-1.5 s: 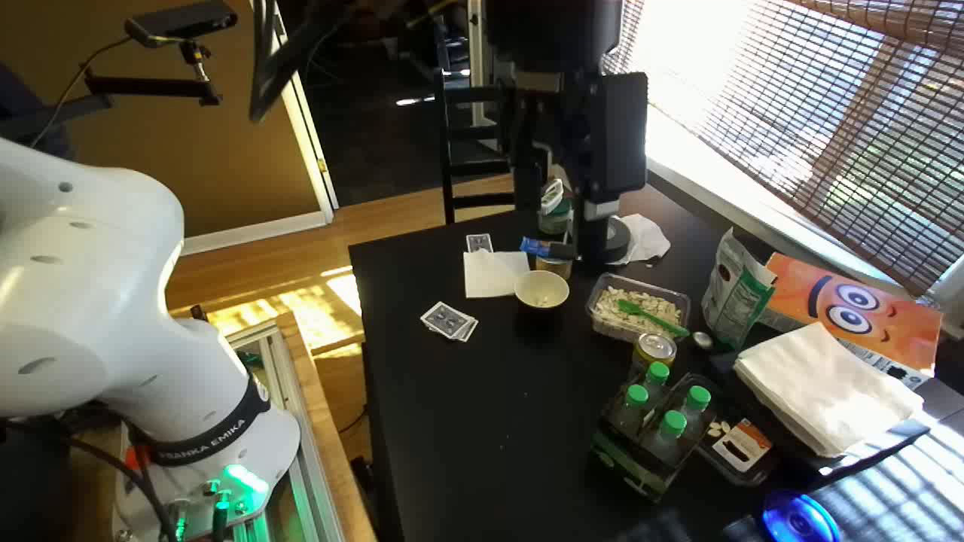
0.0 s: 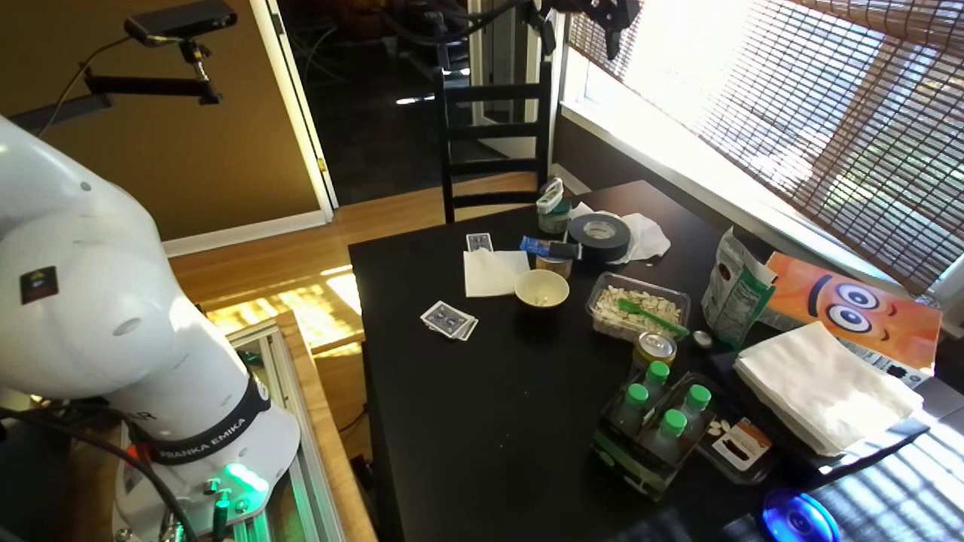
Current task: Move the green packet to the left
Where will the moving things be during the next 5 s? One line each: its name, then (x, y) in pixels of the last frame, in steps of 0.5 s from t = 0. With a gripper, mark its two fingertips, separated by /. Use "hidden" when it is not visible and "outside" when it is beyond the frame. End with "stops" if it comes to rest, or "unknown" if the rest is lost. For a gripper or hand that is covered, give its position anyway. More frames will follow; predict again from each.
gripper: (613, 57)/(555, 53) (651, 23)/(591, 33) (663, 19)/(601, 36) (668, 62)/(614, 91) (687, 121)/(636, 146) (687, 121)/(636, 146) (701, 158)/(651, 183) (721, 212)/(673, 231) (730, 212)/(682, 231) (753, 230)/(699, 244) (770, 259)/(714, 268)

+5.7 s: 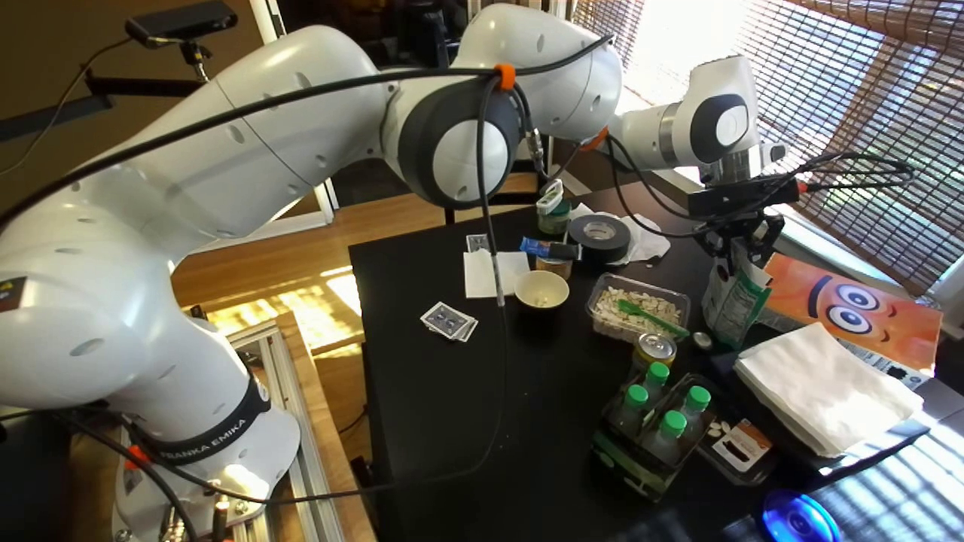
green and white packet: (735, 294) (734, 291) (756, 223) (702, 170) (691, 151) (658, 102) (604, 120) (549, 141) (495, 162) (440, 182) (447, 194)
gripper: (751, 271)/(732, 273) (748, 268)/(746, 269) (766, 195)/(764, 195) (707, 137)/(705, 137) (704, 132)/(702, 132) (668, 73)/(667, 73) (609, 91)/(608, 91) (570, 123)/(568, 123) (494, 156)/(493, 156) (435, 163)/(434, 163) (443, 174)/(442, 175)

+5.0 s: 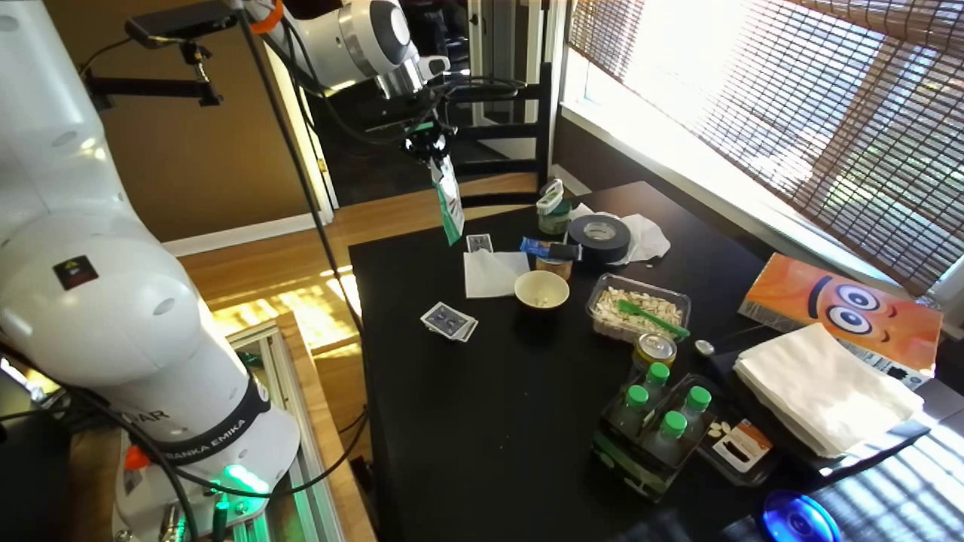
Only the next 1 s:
green and white packet: (447, 194) (443, 216) (440, 227)
gripper: (443, 174)/(442, 175) (441, 197)/(440, 197) (451, 201)/(434, 204)

